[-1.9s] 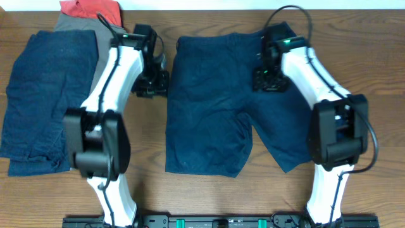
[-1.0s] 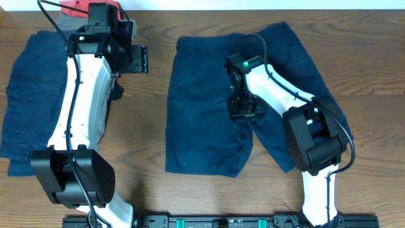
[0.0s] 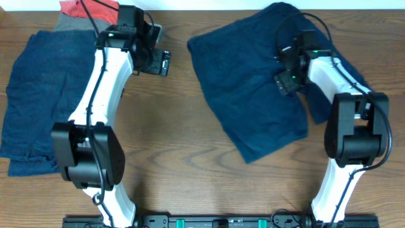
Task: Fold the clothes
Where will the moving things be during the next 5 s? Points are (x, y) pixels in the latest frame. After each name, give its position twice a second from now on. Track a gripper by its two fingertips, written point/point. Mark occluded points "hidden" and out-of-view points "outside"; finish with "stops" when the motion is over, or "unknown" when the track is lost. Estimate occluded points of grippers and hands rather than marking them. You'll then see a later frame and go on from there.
navy blue shorts: (270, 77) (271, 80) (268, 81) (268, 81) (256, 91) (244, 101) (232, 111) (227, 113) (226, 114) (237, 108) (250, 100)
robot's left gripper: (143, 60)/(168, 66) (170, 50)/(192, 59) (182, 49)/(203, 53) (192, 57)/(213, 62) (199, 60)/(202, 61) (183, 76)/(184, 76) (156, 114)/(160, 115) (149, 111)/(162, 114) (116, 71)/(136, 69) stops
robot's right gripper: (282, 88)/(303, 78) (270, 92)/(293, 85) (268, 67)/(295, 63) (273, 71)/(302, 69) (275, 70)/(305, 69) (276, 72)/(305, 71) (269, 77)/(298, 80) (250, 92)/(274, 92) (246, 113)/(246, 113) (249, 121)/(249, 121) (263, 106)/(263, 106)

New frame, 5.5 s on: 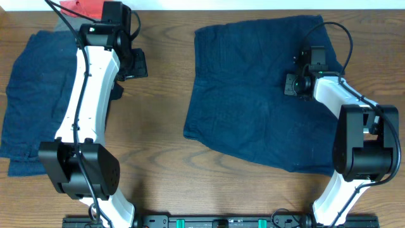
robot's left gripper: (120, 74)/(140, 72) (119, 75)/(146, 74) (153, 93)/(183, 94) (170, 124)/(192, 111) (179, 135)/(197, 119) (184, 139)/(202, 124) (193, 133)/(194, 133) (191, 130)/(192, 130) stops
robot's right gripper: (291, 87)/(294, 87) (276, 67)/(306, 70) (288, 97)/(321, 104) (312, 134)/(331, 147) (305, 155)/(322, 168) (303, 155)/(320, 169) (300, 157)/(316, 169) (296, 168)/(309, 178) (302, 172)/(318, 190) (310, 169)/(323, 185) (314, 168)/(324, 184)

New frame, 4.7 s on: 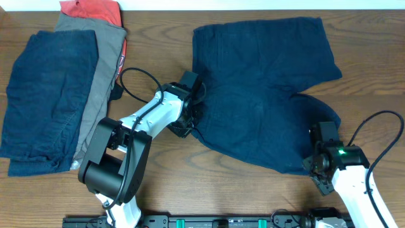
navy blue shorts: (263, 92) (263, 92) (263, 93) (256, 84) (250, 75) (240, 84) (241, 79) (242, 74) (239, 67) (236, 60) (230, 64)
robot's left gripper: (190, 128)/(190, 128) (190, 128)/(190, 127) (189, 128)/(190, 127) (187, 126)/(188, 126) (183, 102)/(183, 102) (172, 110)/(173, 110) (169, 115)/(170, 114) (167, 78)/(167, 78) (153, 53)/(154, 53) (144, 48)/(145, 48) (143, 74)/(144, 73)
robot's right gripper: (314, 168)/(325, 185) (313, 169)/(322, 182) (316, 174)/(317, 176) (316, 165)/(316, 165) (335, 120)/(335, 120) (345, 121)/(345, 121) (338, 83)/(338, 83) (316, 45)/(316, 45) (295, 31)/(295, 31) (307, 30)/(307, 30) (319, 55)/(319, 55)

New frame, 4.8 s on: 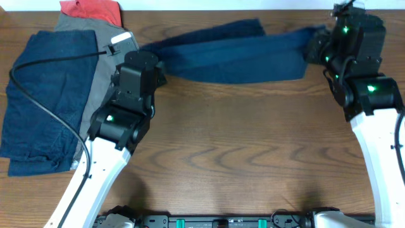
navy blue shorts: (234, 56) (227, 69) (222, 70) (215, 71) (214, 71) (214, 73) (214, 74) (218, 76) (224, 79) (228, 80) (228, 80)
robot's left gripper: (139, 60)/(140, 60) (146, 92)/(147, 91) (143, 89)/(144, 89) (141, 72)/(141, 71) (129, 72)/(143, 59) (127, 79)/(151, 66) (134, 96)/(160, 87) (142, 96)/(169, 91) (149, 78)/(178, 78) (140, 75)/(167, 75) (146, 84)/(169, 84)
robot's right gripper: (318, 37)/(318, 37) (323, 51)/(323, 51) (290, 23)/(290, 23) (274, 33)/(274, 33) (258, 29)/(277, 29) (250, 45)/(275, 44) (265, 78)/(266, 78) (287, 92)/(287, 92) (286, 83)/(295, 84) (285, 71)/(294, 72) (282, 73)/(291, 75)

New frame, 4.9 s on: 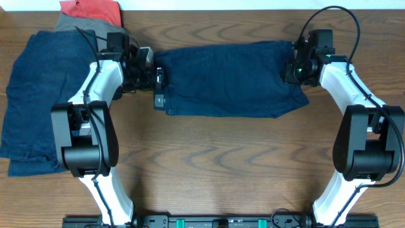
navy blue shorts: (228, 80) (228, 80) (234, 81) (224, 81) (210, 80) (203, 82) (196, 87) (191, 88) (190, 88) (191, 88) (199, 89)
robot's left gripper: (144, 83)/(167, 83) (155, 85)/(176, 84) (179, 89)/(180, 89) (167, 88)/(168, 88) (153, 80)/(153, 80) (152, 86)/(152, 86) (147, 80)/(148, 80) (140, 79)/(141, 79) (140, 79)/(140, 79) (142, 79)/(143, 79) (149, 78)/(149, 78)
robot's right gripper: (282, 74)/(291, 75) (282, 73)/(291, 74) (283, 73)/(290, 74) (277, 74)/(281, 74) (261, 74)/(262, 74) (259, 88)/(259, 88) (255, 112)/(255, 112) (239, 108)/(239, 108) (240, 86)/(240, 86) (250, 85)/(250, 85) (249, 88)/(249, 88)

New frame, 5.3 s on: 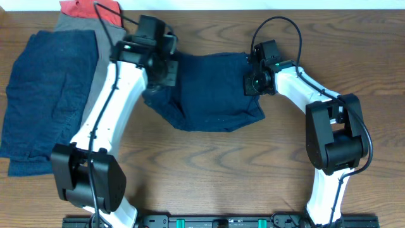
navy blue shorts: (204, 91) (219, 88) (222, 88) (224, 89) (223, 89) (223, 90) (223, 90) (223, 91) (222, 91) (226, 83) (270, 62)
robot's left gripper: (170, 75)/(171, 75) (203, 71)/(203, 71) (224, 78)/(224, 78) (229, 79)/(243, 80) (230, 72)/(252, 75) (237, 70)/(264, 75) (190, 70)/(217, 70) (166, 76)/(194, 77) (163, 76)/(191, 76) stops
robot's right gripper: (249, 88)/(249, 88) (249, 89)/(249, 89) (250, 88)/(250, 88) (250, 88)/(250, 88) (272, 71)/(280, 73) (276, 67)/(288, 69) (263, 77)/(283, 80) (235, 97)/(258, 99) (236, 104)/(251, 105) (241, 93)/(242, 93) (296, 77)/(296, 78)

